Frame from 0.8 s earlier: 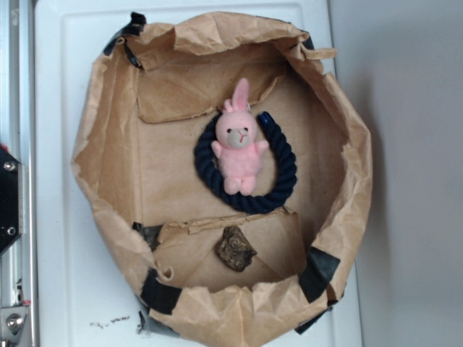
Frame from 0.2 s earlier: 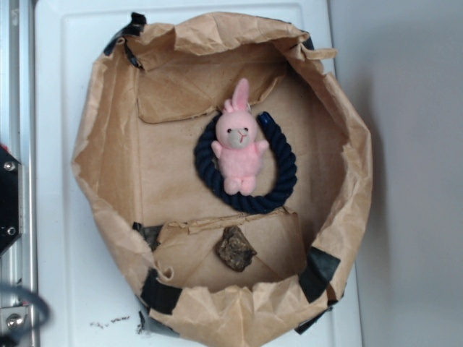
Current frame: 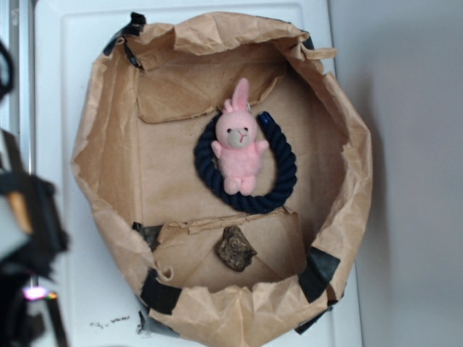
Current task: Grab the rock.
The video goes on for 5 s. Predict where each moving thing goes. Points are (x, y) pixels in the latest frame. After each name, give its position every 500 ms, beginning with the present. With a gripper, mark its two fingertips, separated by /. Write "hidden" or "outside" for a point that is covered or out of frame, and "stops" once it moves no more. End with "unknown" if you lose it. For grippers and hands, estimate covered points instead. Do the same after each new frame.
robot's right gripper: (22, 218)/(35, 341) (120, 254)/outside (147, 235)/(199, 333) (177, 246)/(236, 328) (226, 242)/(288, 295) (216, 195)/(272, 256) (210, 190)/(263, 250) (189, 200)/(233, 254) (179, 240)/(219, 297) (210, 263)/(257, 314) (215, 265)/(254, 306)

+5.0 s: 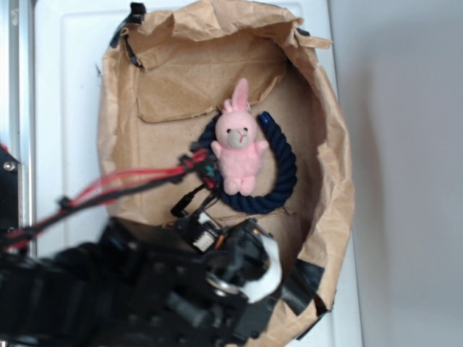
robot's right gripper: (215, 265)/(254, 306) (220, 256)/(237, 273) (215, 226)/(246, 257) (197, 241)/(247, 292) (231, 254)/(279, 296) (248, 272)/(274, 296) (258, 272)/(273, 286) (243, 259)/(276, 292) (218, 261)/(266, 311) (218, 272)/(265, 321) (217, 277)/(263, 324)

